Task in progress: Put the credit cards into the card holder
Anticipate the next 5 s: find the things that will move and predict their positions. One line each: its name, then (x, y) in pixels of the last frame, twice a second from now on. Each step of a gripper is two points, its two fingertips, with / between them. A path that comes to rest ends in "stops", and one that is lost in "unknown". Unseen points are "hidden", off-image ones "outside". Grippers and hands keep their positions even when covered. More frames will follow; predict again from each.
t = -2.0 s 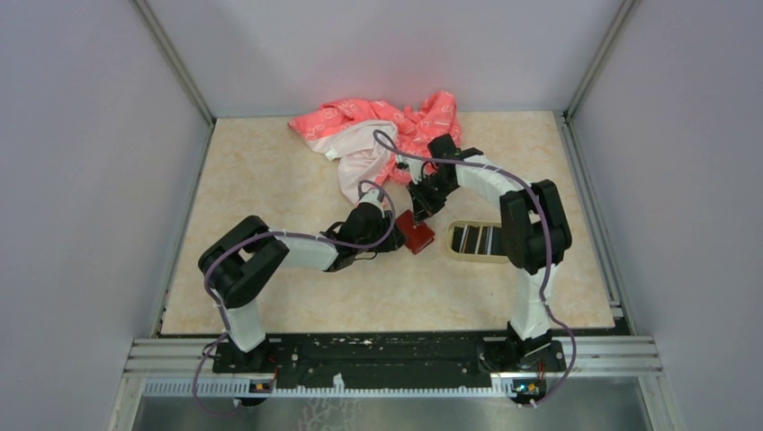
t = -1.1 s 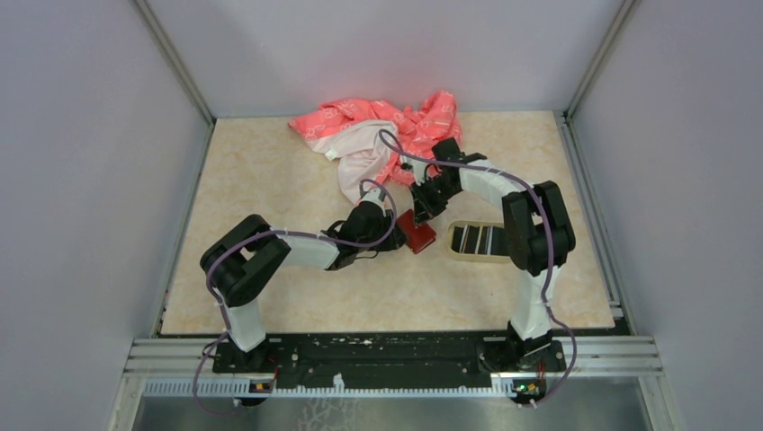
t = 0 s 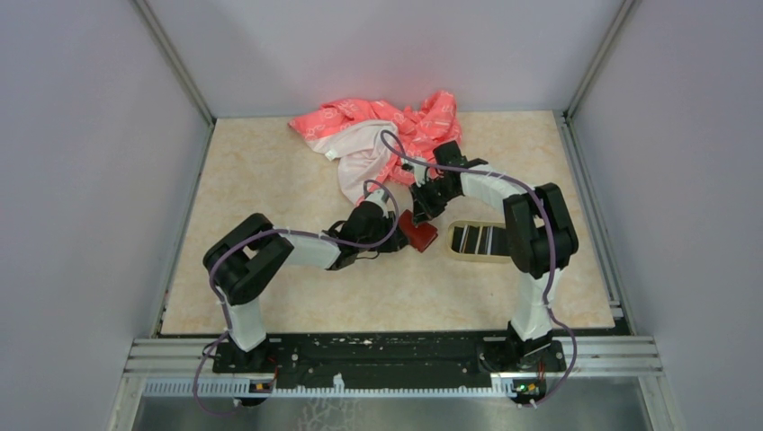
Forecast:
red leather card holder: (417, 232) (416, 232) (416, 232) (416, 233) (416, 233) (416, 233) (416, 233) (413, 235) (401, 241) (394, 246) (390, 249)
robot's left gripper: (405, 241)/(409, 241) (406, 242)/(411, 242) (386, 213)/(403, 230) (407, 214)/(407, 234) (420, 220)/(418, 230) (423, 217)/(421, 226) (423, 217)/(423, 220) (415, 217)/(415, 217) (378, 246)/(378, 246) (369, 250)/(369, 250) (376, 249)/(376, 249)
robot's right gripper: (413, 223)/(413, 223) (411, 222)/(411, 222) (414, 212)/(420, 199) (435, 211)/(441, 203) (435, 212)/(440, 204) (435, 212)/(440, 205) (435, 212)/(440, 205) (434, 213)/(438, 204) (414, 254)/(410, 235) (405, 252)/(399, 230) (398, 255)/(393, 238)

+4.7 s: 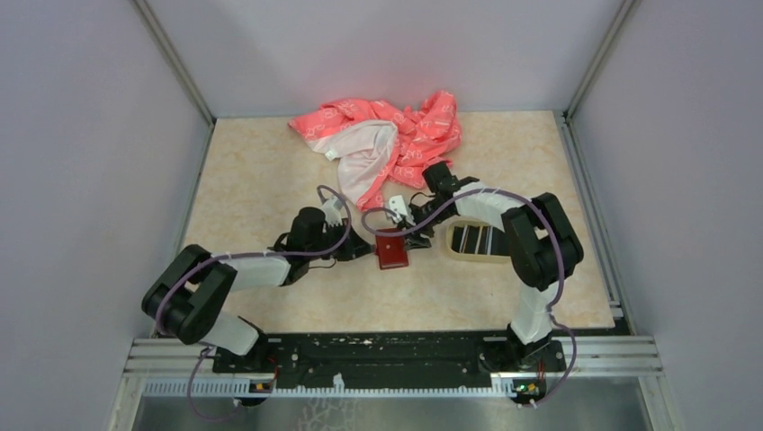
robot's right gripper: (402, 249)/(397, 231) (394, 254)/(392, 239) (393, 252)/(391, 242) (391, 253)/(390, 245) (390, 253)/(389, 246) (390, 253)/(389, 246) (391, 255)/(390, 247) (399, 246)/(395, 236) (390, 237)/(384, 229) (387, 243)/(382, 238) (386, 244)/(383, 241)

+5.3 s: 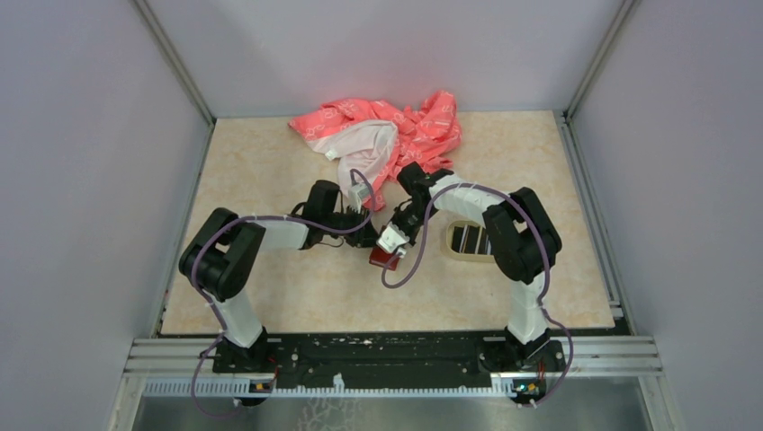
red leather card holder: (386, 251) (386, 255) (384, 259) (382, 263) stops
robot's left gripper: (383, 244)/(384, 245) (382, 246)/(385, 247) (376, 249)/(380, 251) (364, 254)/(369, 256) (361, 255)/(367, 257) (376, 265)/(376, 265) stops
robot's right gripper: (385, 243)/(385, 243) (385, 246)/(385, 246) (384, 252)/(384, 252) (384, 256)/(384, 256) (383, 257)/(383, 257) (384, 257)/(383, 257) stops

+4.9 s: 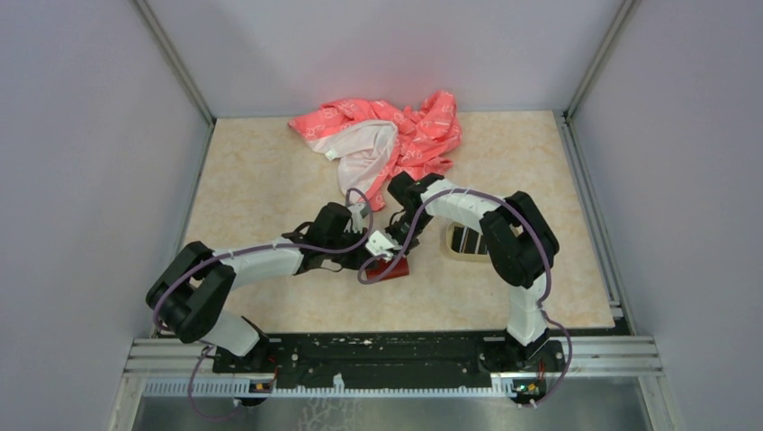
robot's left gripper: (375, 264)/(375, 264) (375, 264)/(375, 264) (375, 264)/(375, 264) (375, 264)/(375, 264) (372, 259)/(372, 259) (382, 253)/(382, 253) stops

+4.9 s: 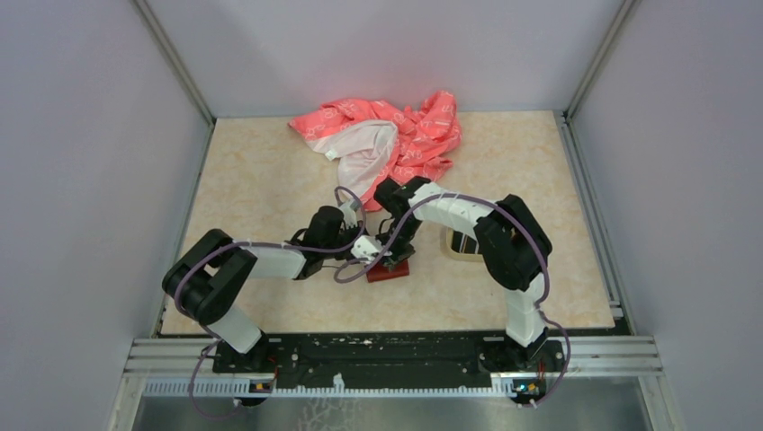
robot's right gripper: (390, 271)/(388, 269) (401, 260)/(392, 247) (387, 260)/(384, 252) (390, 263)/(387, 258) (390, 265)/(388, 259) (387, 261)/(387, 259) (387, 261)/(387, 261) (387, 262)/(387, 262) (387, 262)/(387, 262) (385, 273)/(385, 273) (397, 284)/(387, 270)

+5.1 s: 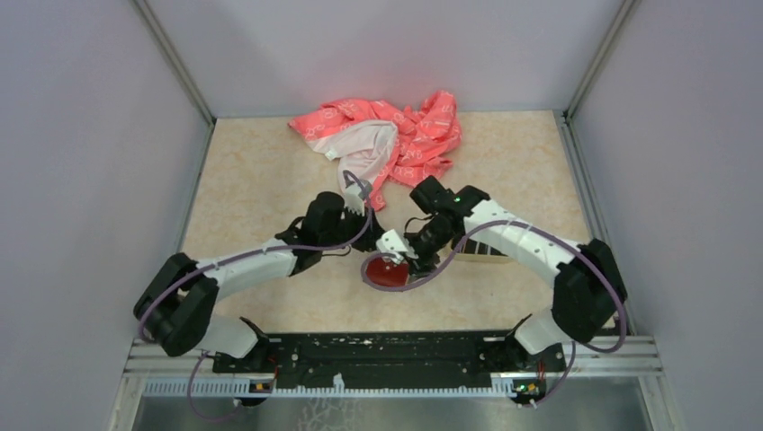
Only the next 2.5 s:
robot's left gripper: (389, 238)/(392, 240) (330, 190)/(352, 203) (310, 192)/(333, 207) (310, 199)/(329, 216) (300, 202)/(323, 217) unknown
robot's right gripper: (408, 281)/(397, 265) (463, 189)/(486, 168) (471, 161)/(499, 146) (471, 154)/(499, 144) (471, 153)/(499, 142) unknown

